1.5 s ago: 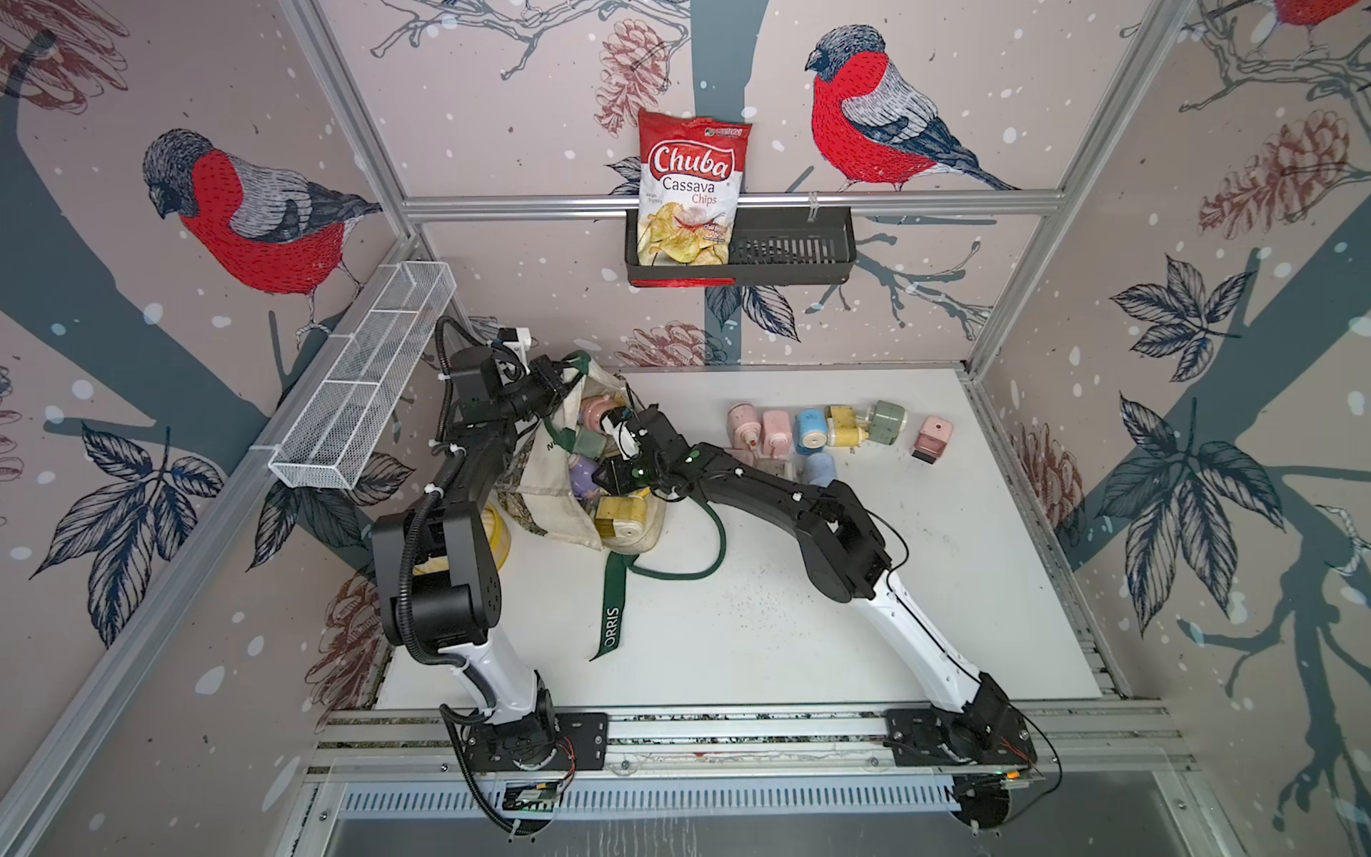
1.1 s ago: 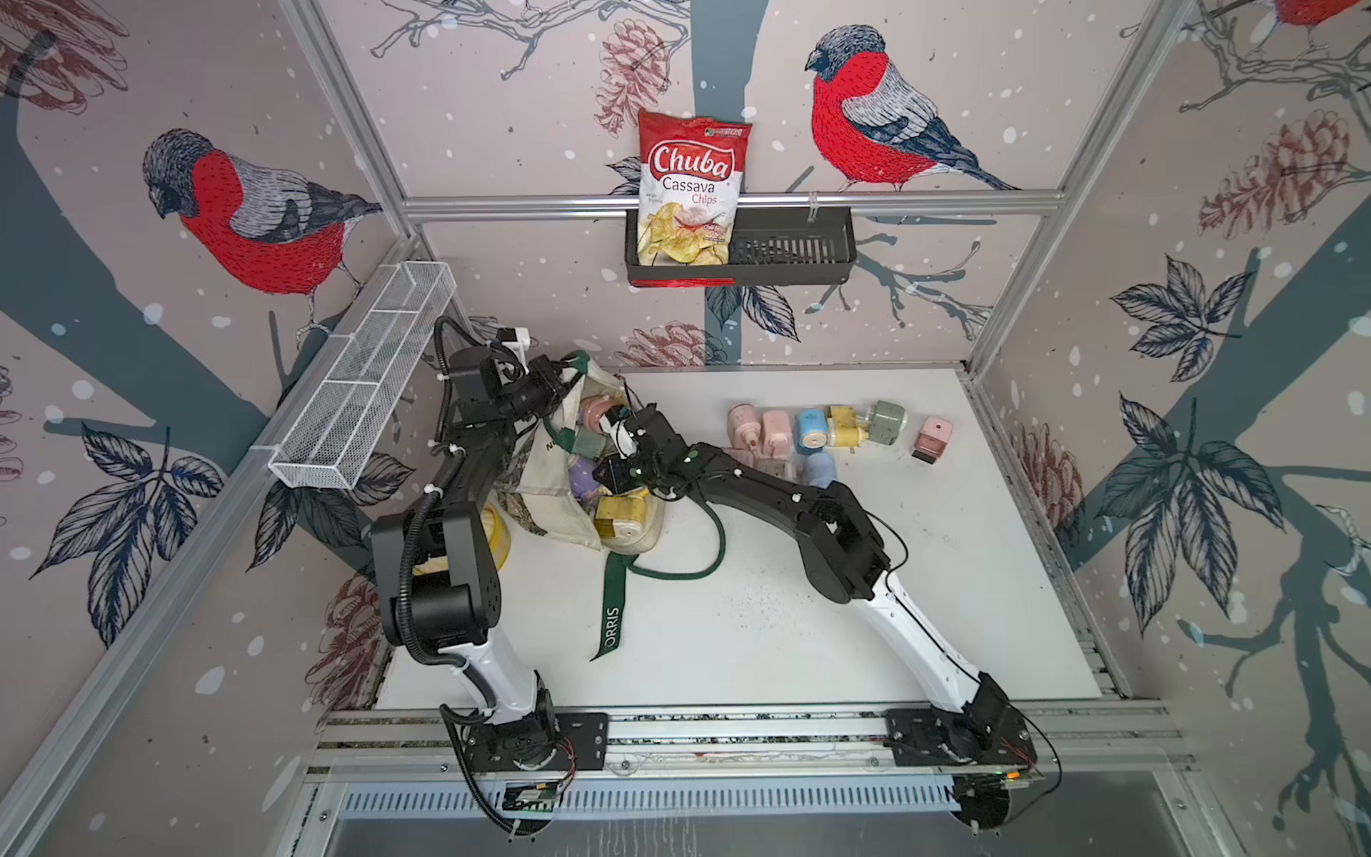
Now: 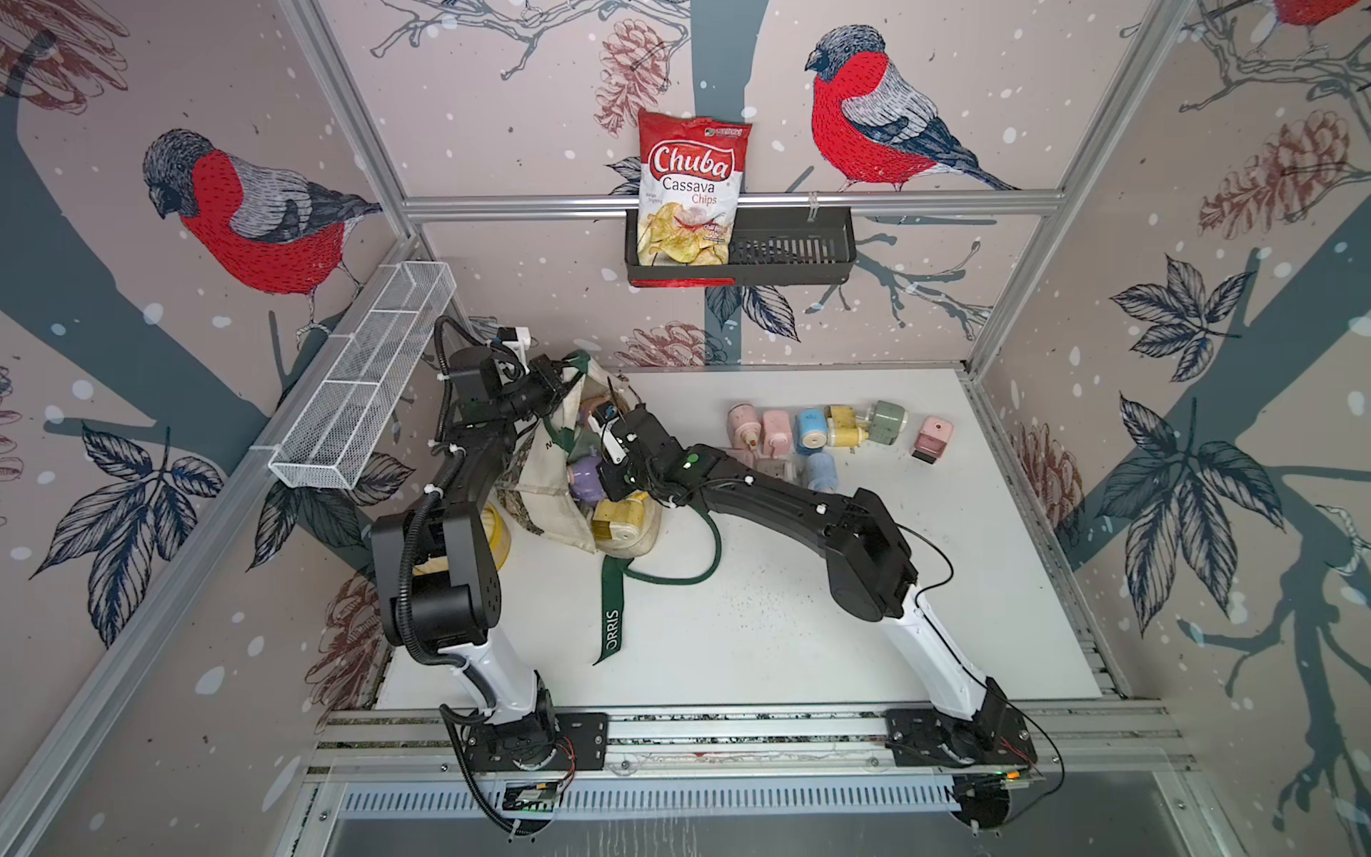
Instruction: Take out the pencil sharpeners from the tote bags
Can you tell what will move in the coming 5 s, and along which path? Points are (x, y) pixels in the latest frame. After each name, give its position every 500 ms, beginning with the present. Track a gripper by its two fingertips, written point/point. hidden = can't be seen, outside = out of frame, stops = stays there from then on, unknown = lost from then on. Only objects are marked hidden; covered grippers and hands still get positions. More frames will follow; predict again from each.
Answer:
purple pencil sharpener: (589, 478) (604, 473) (628, 471) (709, 456) (840, 439) (872, 461) (865, 465) (858, 470) stops
robot's right gripper: (597, 469)/(601, 467) (614, 466)/(618, 463) (638, 468)/(642, 465) (725, 451)/(730, 449) (855, 438)/(860, 438) (887, 462)/(892, 464) (882, 467)/(887, 468) (874, 470)/(879, 471) (865, 470)/(869, 471) (857, 462)/(877, 468) (859, 448)/(894, 461)

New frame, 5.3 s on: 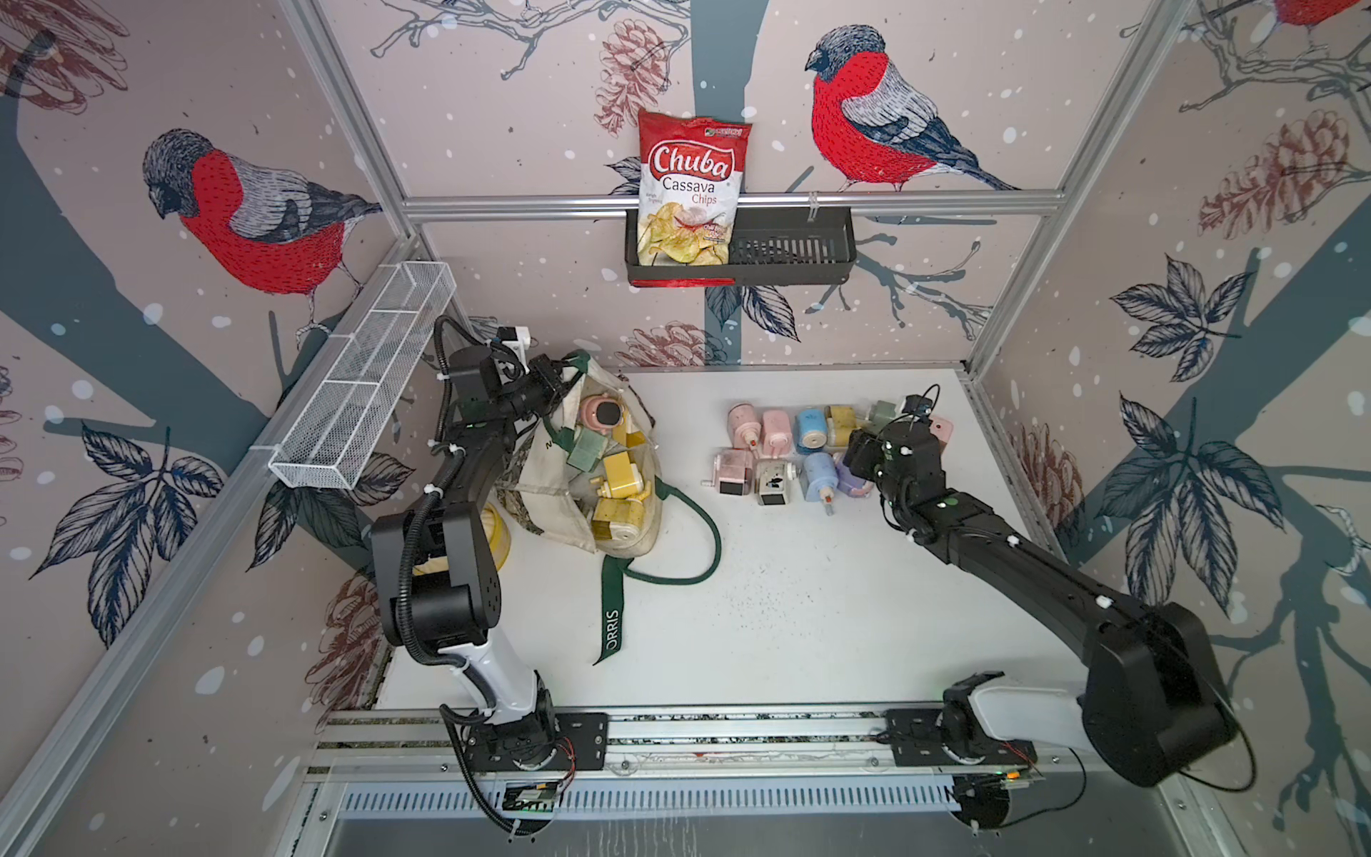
robot's right gripper: (852, 434)/(887, 445) (737, 448)/(766, 440) (631, 502)/(658, 482) (607, 511)/(642, 494) (615, 501)/(651, 497) (616, 487)/(648, 494) (630, 475)/(639, 477) (633, 477)/(638, 478) (633, 479)/(635, 479) (621, 481)/(650, 475) (605, 503)/(645, 492)

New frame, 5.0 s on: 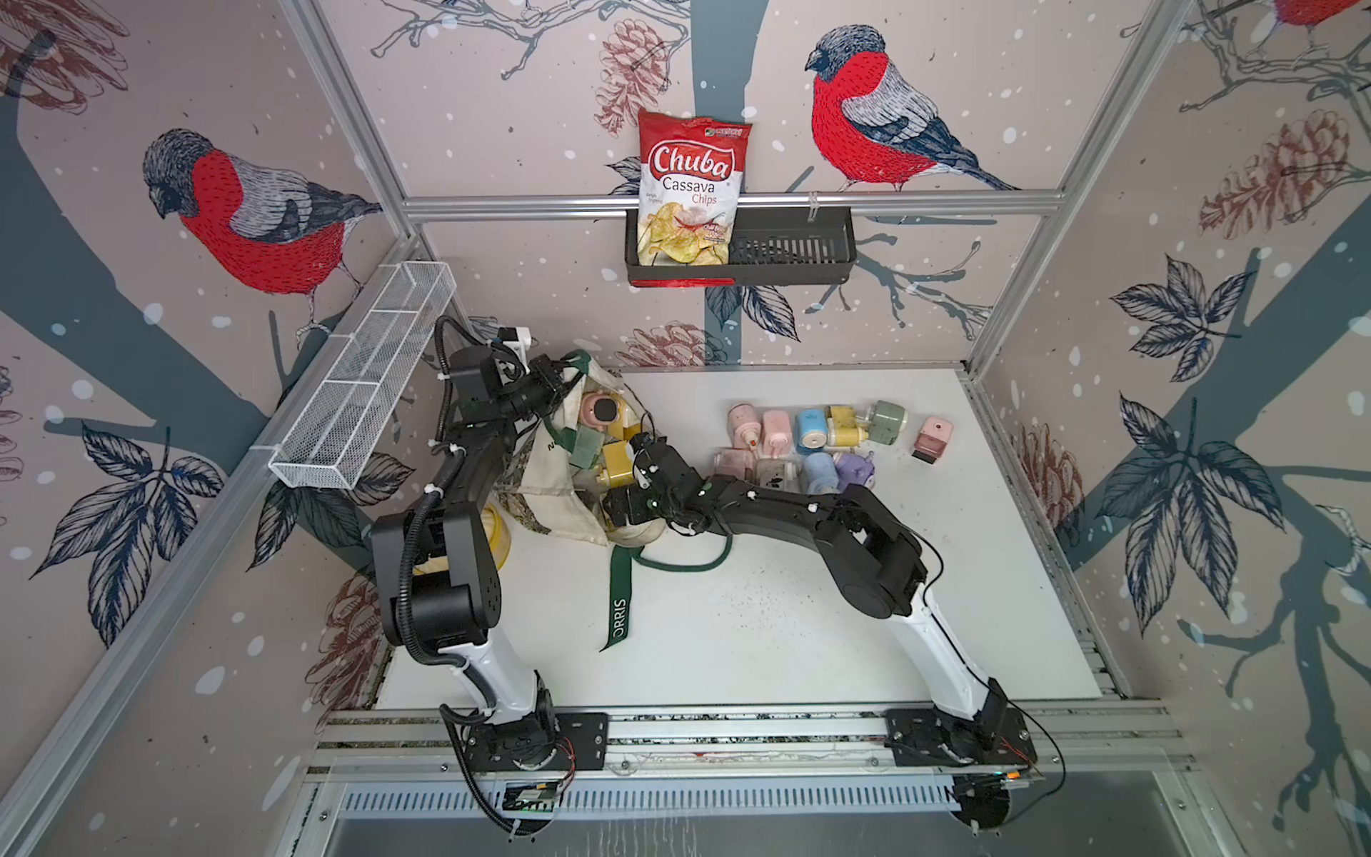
yellow pencil sharpener: (617, 508) (612, 509) (606, 515) (596, 520) (592, 514) (591, 506) (675, 527) (831, 516) (904, 500) (908, 489) (899, 481)
robot's right gripper: (605, 503)/(645, 492) (600, 496)/(634, 489) (597, 503)/(630, 498) (587, 519)/(618, 514) (580, 527)/(604, 521) (584, 506)/(604, 500) (664, 528)/(687, 518) (834, 507)/(861, 507) (887, 493)/(914, 497) (893, 482)/(918, 488) (884, 478)/(908, 484)

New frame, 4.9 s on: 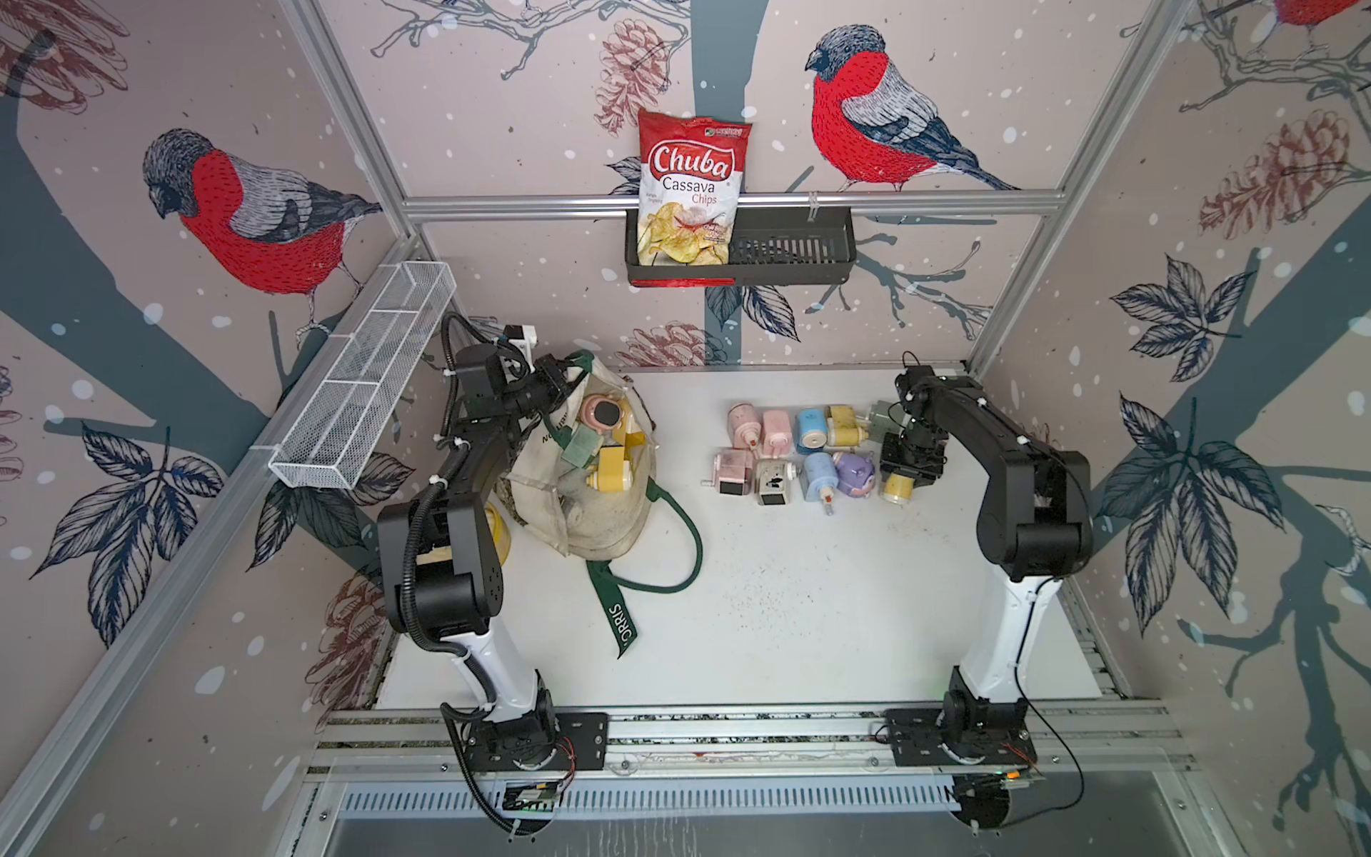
beige tote bag with green straps: (580, 471) (580, 471) (580, 471) (580, 471) (580, 471) (581, 471) (583, 472) (586, 474) (595, 477) (611, 481) (618, 480)
pale green pencil sharpener: hidden hidden hidden hidden hidden hidden hidden hidden (575, 505) (590, 504) (603, 499)
robot's left gripper: (591, 365)/(591, 365) (591, 365)/(591, 365) (591, 365)/(591, 365) (591, 366)/(591, 366) (592, 366)/(592, 366) (593, 367)/(593, 367) (596, 366)/(596, 366) (603, 367)/(603, 367) (614, 374)/(614, 374) (638, 376)/(638, 376) (620, 376)/(638, 369)
robot's right gripper: (884, 480)/(909, 486) (882, 475)/(906, 481) (880, 476)/(909, 482) (881, 464)/(905, 468) (876, 467)/(906, 472) (885, 452)/(925, 458) (756, 467)/(799, 451) (640, 440)/(678, 419) (668, 443)/(670, 442) (686, 448)/(688, 447) (695, 450)/(697, 450)

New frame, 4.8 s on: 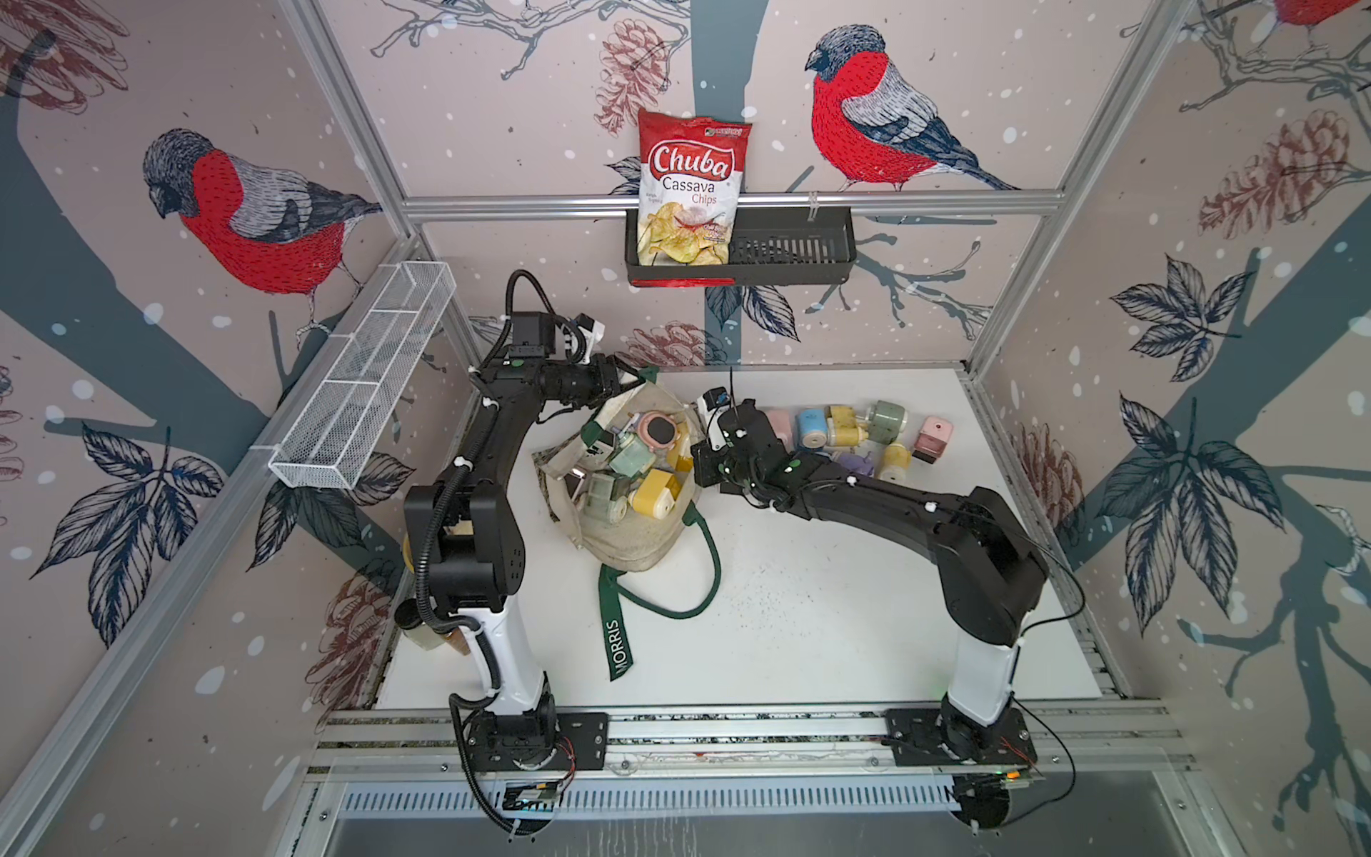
pale green pencil sharpener: (602, 499) (604, 499) (606, 501) (609, 502) (611, 503) (611, 503) (611, 503) (611, 504) (613, 507) (614, 509) (640, 513)
robot's left gripper: (630, 386)/(643, 379) (611, 395)/(634, 392) (611, 409)/(626, 411) (596, 401)/(596, 401) stops
robot's right gripper: (693, 450)/(695, 449) (696, 450)/(698, 450) (702, 453)/(704, 453) (708, 459)/(711, 458) (694, 463)/(725, 449) (610, 501)/(641, 485) (608, 506)/(643, 494) (595, 490)/(630, 480) (581, 521)/(611, 511) (591, 518)/(614, 509) (622, 518)/(646, 506)

